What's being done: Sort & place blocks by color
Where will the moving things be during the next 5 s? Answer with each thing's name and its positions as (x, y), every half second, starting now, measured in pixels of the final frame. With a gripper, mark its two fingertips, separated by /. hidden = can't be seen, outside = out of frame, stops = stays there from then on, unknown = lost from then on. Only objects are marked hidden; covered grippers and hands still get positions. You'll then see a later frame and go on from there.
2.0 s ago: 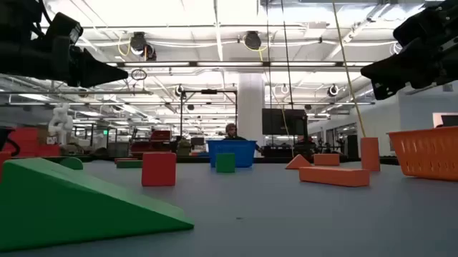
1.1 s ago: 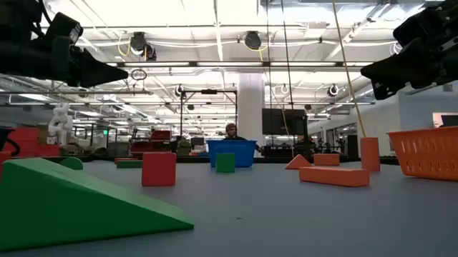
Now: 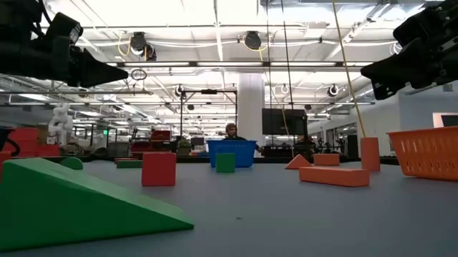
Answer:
robot's left gripper: (129, 75)/(129, 74) (129, 66)/(129, 65) (129, 59)/(129, 56) (132, 76)/(133, 66) (144, 91)/(150, 85) (134, 135)/(143, 134) (130, 156)/(134, 158) (133, 157)/(136, 159) (135, 156)/(140, 158) stops
robot's right gripper: (368, 79)/(367, 79) (368, 78)/(367, 79) (361, 68)/(360, 68) (348, 48)/(347, 52) (350, 40)/(346, 53) (350, 53)/(345, 64) (350, 58)/(345, 68) (350, 58)/(345, 68) (350, 62)/(345, 72) stops

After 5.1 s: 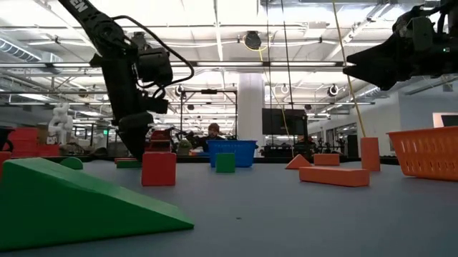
flat green rectangular block: (130, 164) (131, 164) (149, 150) (186, 115) (215, 79) (236, 87) (232, 110) hidden hidden hidden hidden
robot's left gripper: (138, 157)/(143, 161) (133, 165)/(137, 168) (148, 158)/(150, 159) (182, 117)/(185, 117) (217, 79)/(221, 77) (239, 92)/(243, 90) (230, 112)/(235, 111) (228, 114)/(237, 112) (232, 81)/(239, 73) (246, 73)/(251, 61) (237, 91)/(242, 79)
robot's right gripper: (349, 67)/(346, 77) (350, 72)/(346, 81) (350, 73)/(346, 82) (350, 75)/(347, 83) (350, 75)/(347, 83) (349, 76)/(347, 84) (350, 79)/(347, 86) (350, 79)/(347, 86) (350, 81)/(348, 88) (349, 69)/(346, 79) (341, 72)/(338, 81)

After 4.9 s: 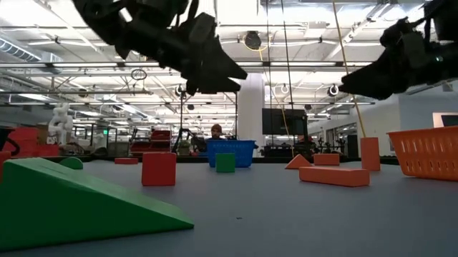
green semicircle block: (71, 164) (71, 164) (71, 164) (71, 164) (71, 164) (71, 164) (71, 164) (71, 164) (72, 164) (76, 163) (159, 107)
robot's left gripper: (240, 86)/(246, 75) (226, 98)/(229, 87) (187, 109)/(188, 100) (153, 133)/(161, 130) (102, 140)/(114, 141) (66, 148)/(73, 152) (62, 158)/(68, 163) (68, 167)/(75, 171) (75, 166)/(84, 170) (83, 165)/(89, 166) (170, 99)/(176, 96)
robot's right gripper: (344, 76)/(342, 84) (331, 85)/(329, 89) (304, 91)/(307, 95) (265, 95)/(270, 99) (252, 87)/(258, 90) (263, 82)/(266, 85) (267, 82)/(270, 85) stops

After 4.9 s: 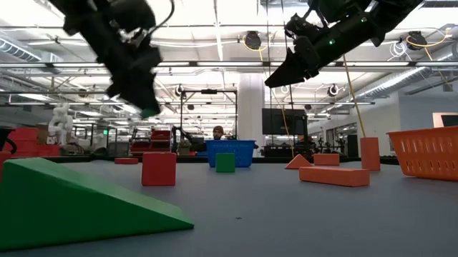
green semicircle block: (149, 111) (202, 92) (215, 119) hidden hidden hidden hidden hidden hidden hidden hidden
green cube: (225, 163) (225, 163) (225, 163) (225, 163) (225, 163) (225, 163) (225, 163) (230, 153) (240, 128) hidden hidden
robot's left gripper: (156, 114)/(162, 111) (206, 93)/(212, 89) (218, 118)/(224, 114) (217, 118)/(231, 110) (223, 96)/(232, 81) (226, 134)/(234, 130) (225, 157)/(232, 160) (225, 159)/(229, 160) (235, 141)/(239, 141) (229, 122)/(235, 122) (225, 129)/(231, 129)
robot's right gripper: (267, 82)/(270, 85) (268, 84)/(271, 86) (280, 86)/(284, 85) (282, 89)/(285, 88) stops

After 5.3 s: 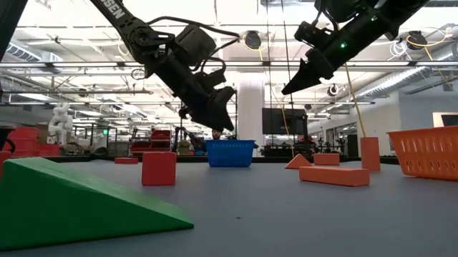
orange triangular block: (299, 163) (299, 163) (299, 163) (299, 163) (299, 163) (291, 143) (278, 109) (263, 79) (260, 75) (260, 69) (259, 69)
robot's left gripper: (224, 129)/(233, 128) (240, 97)/(248, 91) (249, 31)/(251, 15) (245, 41)/(247, 25) (244, 47)/(246, 32) (238, 61)/(242, 49) (235, 66)/(237, 62) (247, 60)/(250, 59) (248, 71)/(252, 70) stops
robot's right gripper: (284, 91)/(287, 90) (291, 103)/(292, 101) (295, 139)/(296, 139) (295, 158)/(294, 157) (299, 160)/(298, 159) (299, 160)/(297, 158) (279, 115)/(277, 115) (264, 76)/(262, 76) (260, 70)/(260, 70) (259, 62)/(258, 63) (259, 62)/(258, 64)

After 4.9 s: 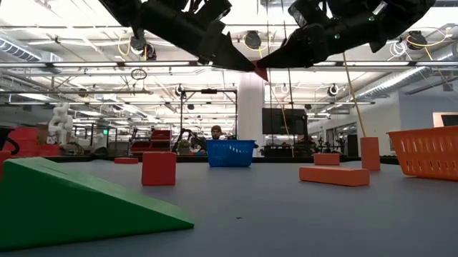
orange triangular block: (260, 69) (258, 70) (190, 73) (121, 75) hidden hidden hidden hidden hidden hidden hidden
red block: (0, 167) (0, 167) (0, 167) (0, 167) (0, 167) (0, 167) (0, 167) (0, 167) (0, 167) (0, 167) (63, 110)
robot's left gripper: (250, 68)/(253, 68) (250, 69)/(252, 69) (226, 83)/(228, 82) (132, 73)/(129, 65) outside outside (30, 82)/(1, 48) (30, 143)/outside (12, 156)/outside outside (74, 128)/(56, 125)
robot's right gripper: (259, 62)/(258, 63) (259, 67)/(260, 69) (264, 71)/(265, 72) (271, 65)/(272, 64) (272, 64)/(273, 62) (273, 66)/(274, 65) stops

